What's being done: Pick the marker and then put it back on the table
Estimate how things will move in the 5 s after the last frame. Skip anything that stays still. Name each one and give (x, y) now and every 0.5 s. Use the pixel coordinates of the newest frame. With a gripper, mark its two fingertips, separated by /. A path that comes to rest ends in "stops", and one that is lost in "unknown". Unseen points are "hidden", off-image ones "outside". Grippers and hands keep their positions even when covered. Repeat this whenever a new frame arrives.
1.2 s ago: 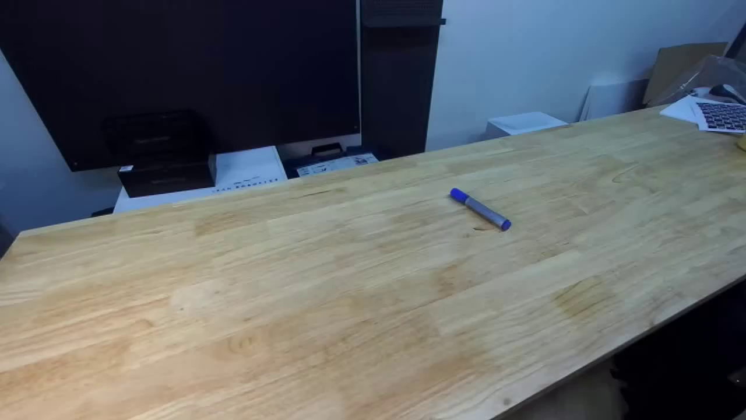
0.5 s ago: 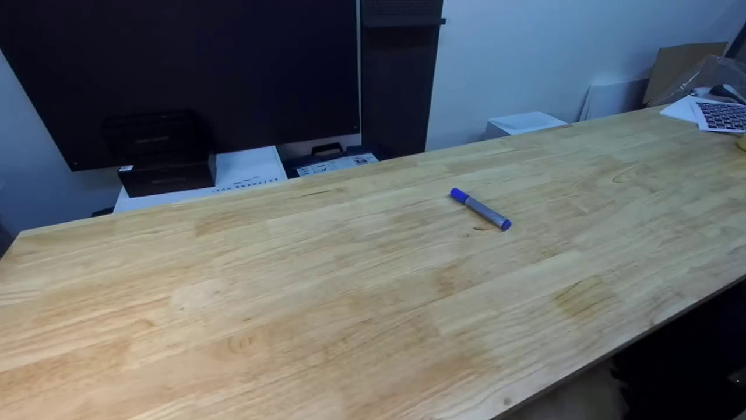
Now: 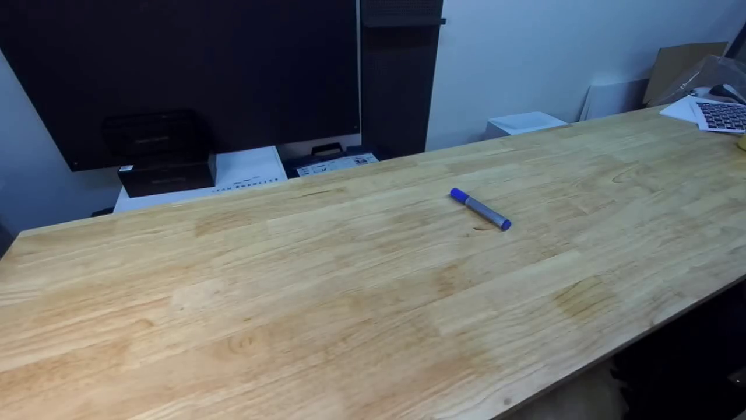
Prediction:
gripper: outside outside outside outside (555, 56)/(521, 49) (565, 76)/(529, 80) (532, 144)/(498, 155) (525, 162)/(492, 176) (535, 184)/(504, 199) (519, 196)/(489, 211) (498, 196)/(480, 206)

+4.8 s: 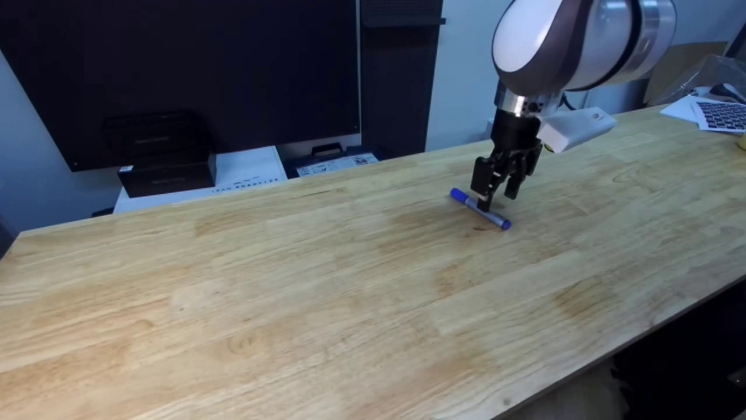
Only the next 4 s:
blue-capped marker: (480, 209) (486, 205) (479, 205) (478, 183) (482, 175) (471, 195) (456, 212) (445, 221) (439, 224)
gripper: (508, 197)/(483, 209) (486, 200)/(477, 204) (477, 201)/(471, 204) (476, 175)/(469, 178) (483, 168)/(475, 170) (469, 193)/(461, 195) (454, 205)/(447, 209) (451, 202)/(429, 212) (457, 198)/(421, 211)

